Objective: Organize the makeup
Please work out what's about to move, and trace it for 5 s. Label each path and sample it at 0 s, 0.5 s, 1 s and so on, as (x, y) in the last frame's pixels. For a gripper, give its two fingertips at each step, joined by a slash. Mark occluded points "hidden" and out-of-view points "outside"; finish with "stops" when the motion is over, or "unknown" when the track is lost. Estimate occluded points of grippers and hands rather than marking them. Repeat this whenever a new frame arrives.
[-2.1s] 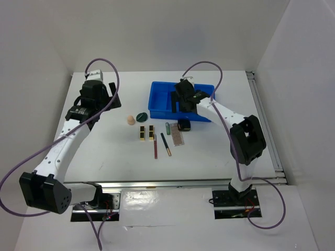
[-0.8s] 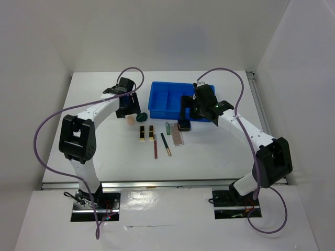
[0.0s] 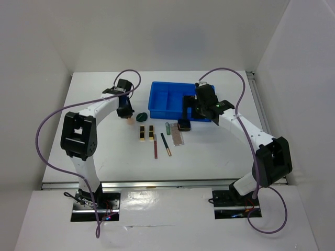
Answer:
beige makeup sponge: (130, 120) (145, 92) (158, 96) stops
dark green round puff: (141, 117) (141, 117) (141, 117) (141, 117) (141, 117) (140, 117) (138, 115) (142, 94) (163, 89) (164, 99) (164, 100)
robot's left gripper: (128, 117)/(129, 117) (151, 81)/(152, 80) (152, 90)/(164, 88) (137, 98)/(140, 97) (132, 120)/(139, 119) (134, 120)/(138, 119) (134, 114)/(134, 114) (135, 91)/(135, 91) (159, 90)/(159, 90) (149, 89)/(156, 88) (132, 117)/(140, 114)
robot's right gripper: (183, 115)/(200, 115) (184, 115)/(201, 115) (188, 112)/(206, 113) (191, 114)/(209, 115) (190, 114)/(208, 115) (190, 115)/(208, 116) (190, 115)/(208, 116) (190, 116)/(208, 117) (192, 115)/(210, 116) (192, 115)/(210, 117) (189, 116)/(207, 118)

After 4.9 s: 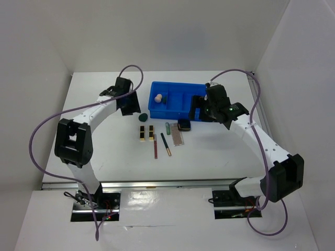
dark green round puff: (143, 117) (143, 117) (140, 115) (144, 103) (159, 91) (162, 109) stops
black and gold lipstick: (142, 133) (142, 133) (142, 133) (142, 133) (142, 133) (142, 133) (142, 133) (142, 133) (138, 124) (170, 87) (175, 101)
robot's left gripper: (133, 114)/(141, 111) (136, 121)/(142, 119) (139, 118)/(139, 118) (137, 90)/(137, 90) (155, 90)/(155, 90) (145, 94)/(152, 93) (133, 134)/(145, 134) (139, 133)/(145, 133) (136, 125)/(140, 125) (167, 89)/(171, 88) (170, 95)/(181, 94)
robot's right gripper: (189, 116)/(207, 118) (189, 116)/(206, 118) (189, 117)/(206, 118) (189, 118)/(206, 119) (190, 117)/(207, 119) (189, 117)/(206, 119) (186, 117)/(203, 119) (187, 115)/(205, 117) (189, 114)/(206, 117) (193, 113)/(211, 117) (205, 121)/(223, 127)

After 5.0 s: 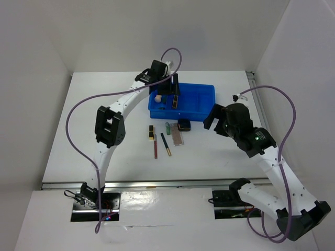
black and gold lipstick: (151, 133) (151, 133) (151, 132) (149, 132) (153, 121) (169, 96) (175, 97) (176, 103) stops
robot's left gripper: (170, 95)/(181, 94) (154, 106)/(160, 106) (146, 131)/(155, 130) (147, 131)/(153, 131) (147, 125)/(151, 125) (173, 86)/(177, 86) (175, 95)/(179, 95) (172, 96)/(181, 96) (152, 90)/(163, 90) (143, 98)/(154, 97) (142, 101)/(153, 101)
robot's right gripper: (205, 121)/(223, 127) (198, 122)/(216, 127) (195, 120)/(213, 125) (195, 120)/(213, 124) (195, 120)/(213, 124) (196, 120)/(213, 124) (199, 121)/(217, 125) (198, 122)/(216, 126) (187, 129)/(203, 131) (179, 129)/(195, 130) (177, 129)/(193, 130)

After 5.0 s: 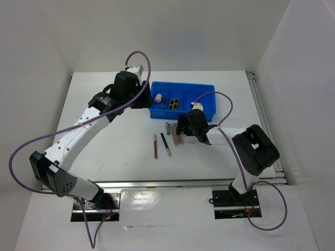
black square compact: (184, 125) (182, 125) (185, 118) (191, 97) (191, 98) (189, 103) (189, 103) (189, 103) (189, 103) (189, 103) hidden
brown eyeshadow palette: (177, 134) (176, 134) (176, 134) (176, 134) (176, 134) (176, 134) (176, 134) (176, 134) (178, 135) (182, 131) (189, 107)
robot's left gripper: (142, 101)/(153, 101) (141, 102)/(152, 101) (137, 102)/(148, 102) (134, 106)/(145, 106) (132, 107)/(144, 107) (132, 108)/(143, 108) (131, 108)/(142, 107) (131, 108)/(142, 107) (131, 108)/(142, 107) (132, 108)/(143, 108) (135, 109)/(146, 109)
robot's right gripper: (177, 129)/(193, 129) (175, 125)/(188, 125) (182, 119)/(196, 120) (187, 96)/(200, 98) (186, 99)/(198, 100) (183, 96)/(198, 97) (166, 127)/(182, 123) (169, 137)/(185, 133) (174, 136)/(183, 134) (176, 134)/(187, 132) (183, 105)/(194, 106)

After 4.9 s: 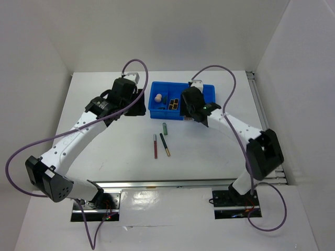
brown eyeshadow palette: (188, 109) (189, 98) (190, 100) stops
small green tube: (165, 129) (165, 129) (165, 129) (165, 129) (165, 129) (167, 129) (173, 131) hidden hidden (172, 96) (173, 99)
robot's left gripper: (135, 109)/(146, 109) (141, 120)/(151, 120) (152, 126)/(161, 126) (163, 135)/(172, 134) (163, 130)/(171, 129) (162, 129)/(167, 128) (171, 130)/(174, 130) (184, 99)/(188, 99) (180, 100)/(183, 100) (171, 94)/(174, 94) (172, 96)/(179, 96)
robot's right gripper: (183, 110)/(194, 110) (186, 98)/(196, 99) (186, 92)/(202, 93) (197, 92)/(215, 95) (198, 98)/(215, 101) (200, 99)/(217, 102) (201, 99)/(219, 102) (205, 97)/(223, 101) (218, 100)/(237, 106) (219, 103)/(237, 110) (215, 101)/(233, 107)

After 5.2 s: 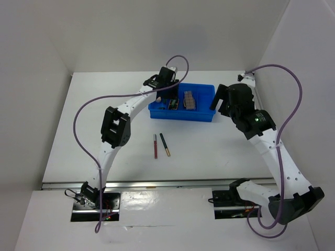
dark green and gold makeup pencil: (165, 145) (165, 145) (165, 145) (166, 144) (170, 139) (183, 120) (203, 100) (200, 103) stops
red lip gloss tube: (155, 146) (155, 146) (155, 146) (155, 146) (155, 146) (155, 146) (155, 146) (155, 146) (156, 147) (178, 126) (206, 98)
robot's left gripper: (171, 98)/(178, 98) (154, 114)/(158, 114) (136, 124)/(140, 123) (129, 121)/(133, 121) (129, 122)/(133, 122) (130, 122)/(135, 121) (141, 135)/(152, 134) (149, 141)/(159, 141) (154, 146)/(158, 146) (177, 137)/(177, 137) (206, 99)/(206, 99)
robot's right gripper: (214, 102)/(232, 108) (211, 109)/(229, 115) (163, 145)/(173, 142) (162, 149)/(172, 147) (168, 148)/(170, 147) (184, 116)/(186, 116) (203, 99)/(205, 99) (199, 93)/(210, 94) (206, 91)/(218, 93) (215, 91)/(227, 94) (230, 94)/(244, 99)

